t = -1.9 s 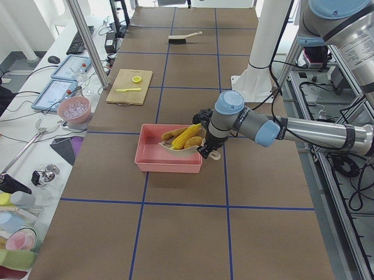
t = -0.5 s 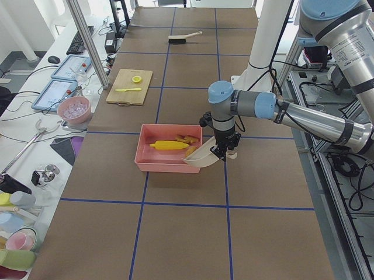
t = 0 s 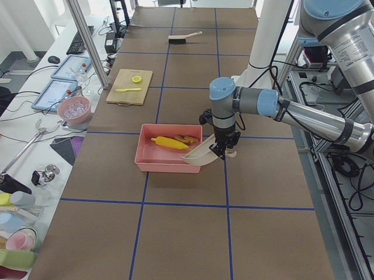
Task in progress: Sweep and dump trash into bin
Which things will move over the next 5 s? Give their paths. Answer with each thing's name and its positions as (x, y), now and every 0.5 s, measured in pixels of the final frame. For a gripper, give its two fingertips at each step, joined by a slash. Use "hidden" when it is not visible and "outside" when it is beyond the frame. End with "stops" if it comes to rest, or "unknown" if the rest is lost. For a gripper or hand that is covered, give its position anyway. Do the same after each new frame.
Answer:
beige dustpan: (203, 152) (181, 134) (158, 116) (162, 99) (171, 92) (174, 95) (175, 102) (178, 105) stops
robot's left gripper: (223, 159)/(229, 155) (207, 151)/(213, 147) (175, 131)/(182, 128) (168, 109)/(175, 107) (175, 103)/(181, 103) (172, 108)/(178, 109) (172, 115)/(178, 116) (175, 116)/(180, 116) (174, 116)/(182, 117) (171, 114)/(186, 115) (172, 109)/(187, 109)

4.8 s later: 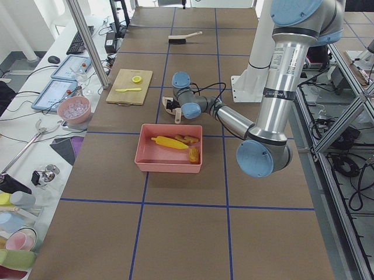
robot's left gripper: (173, 111)/(187, 112) (162, 108)/(179, 106) (141, 123)/(158, 116) (151, 160)/(163, 144) (176, 197)/(182, 176) (178, 205)/(183, 183) (176, 208)/(179, 186) (174, 209)/(177, 187) (173, 210)/(176, 188) stops

